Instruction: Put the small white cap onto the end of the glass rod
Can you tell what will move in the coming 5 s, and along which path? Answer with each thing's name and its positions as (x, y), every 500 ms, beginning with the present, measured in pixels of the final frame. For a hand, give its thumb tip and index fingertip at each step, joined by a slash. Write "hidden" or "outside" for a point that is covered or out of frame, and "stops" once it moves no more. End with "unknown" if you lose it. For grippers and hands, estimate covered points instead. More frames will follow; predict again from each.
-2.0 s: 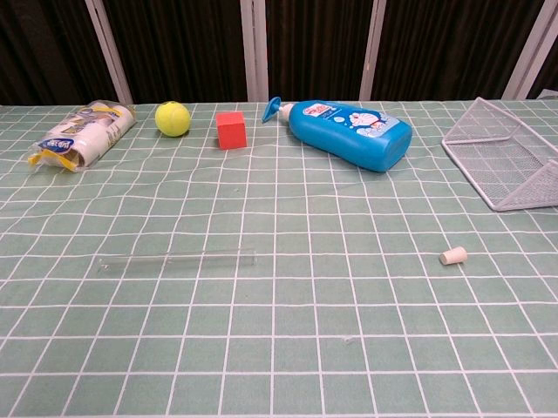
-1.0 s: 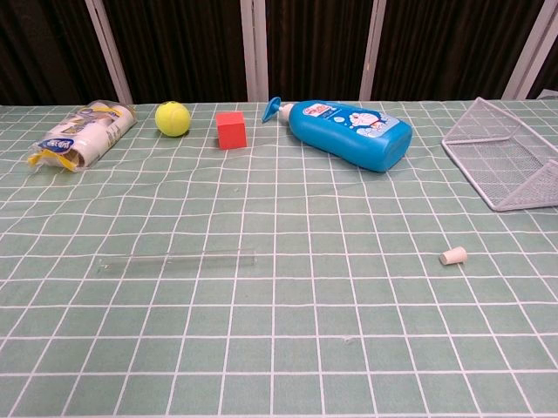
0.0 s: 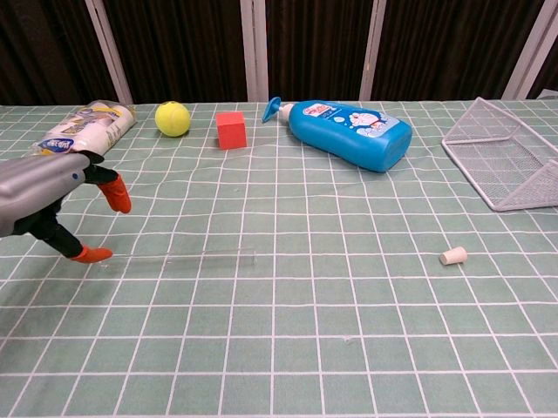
clear glass tube: (177, 260) (177, 260) (177, 260) (178, 264) (178, 243) (184, 205) (178, 163) (164, 117) (162, 114) stops
left robot hand: (112, 253)/(127, 211) (153, 265)/(164, 231) (164, 274)/(171, 246) (166, 268)/(173, 251) (165, 247)/(173, 233) (172, 212)/(180, 197) (166, 173)/(176, 158) (146, 129)/(158, 114) (145, 125)/(155, 111) stops
right robot hand: outside outside outside outside outside outside outside (500, 239)/(471, 199) (477, 253)/(457, 223) (473, 263)/(454, 234) (468, 265)/(452, 239)

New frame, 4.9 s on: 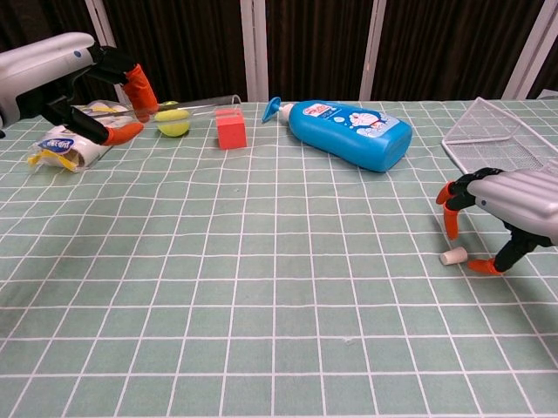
clear glass tube: (160, 114) (155, 114) (155, 119) (195, 138) (252, 152) (262, 150) (254, 150) (262, 151) (271, 156) (276, 159) (279, 159)
small white cap: (453, 256) (453, 256) (453, 257) (457, 217) (461, 129) (427, 108) (384, 106) (363, 107) (359, 110) (359, 112) (358, 117)
left robot hand: (142, 125)/(153, 111) (139, 125)/(149, 111) (140, 131)/(151, 117) (176, 147)/(187, 134) (232, 164)/(240, 151) (248, 162)/(250, 150) (240, 163)/(241, 151) (249, 165)/(250, 153) (260, 170)/(260, 159) (264, 172)/(265, 161) (268, 173)/(268, 162)
right robot hand: (469, 264)/(452, 238) (465, 267)/(451, 242) (462, 266)/(457, 247) (466, 226)/(463, 206) (467, 140)/(468, 119) (435, 118)/(435, 97) (394, 115)/(391, 94) (373, 116)/(370, 95) (369, 119)/(366, 99) (368, 121)/(365, 101) (368, 125)/(365, 105)

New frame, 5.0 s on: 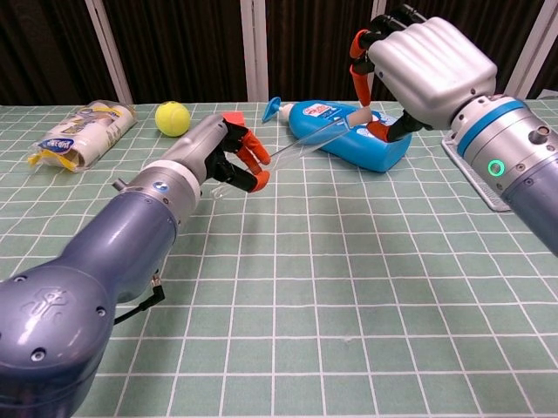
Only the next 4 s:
clear glass tube: (279, 159) (281, 160) (286, 161) (292, 162) (288, 159) (276, 175) (269, 199) (241, 210) (233, 232)
small white cap: (358, 117) (359, 118) (357, 122) (360, 123) (363, 129) (353, 170) (349, 212) (315, 229) (310, 236)
left robot hand: (268, 173)/(268, 162) (269, 174)/(269, 163) (276, 175)/(276, 164) (284, 176)/(282, 165) (281, 172)/(281, 160) (268, 182)/(270, 170) (263, 203)/(267, 189) (235, 211)/(240, 199) (199, 221)/(206, 184)
right robot hand: (368, 125)/(365, 105) (369, 126)/(366, 106) (366, 130)/(364, 111) (369, 129)/(364, 111) (377, 133)/(353, 79) (404, 129)/(374, 61) (432, 118)/(405, 50) (446, 117)/(420, 47) (459, 125)/(433, 48)

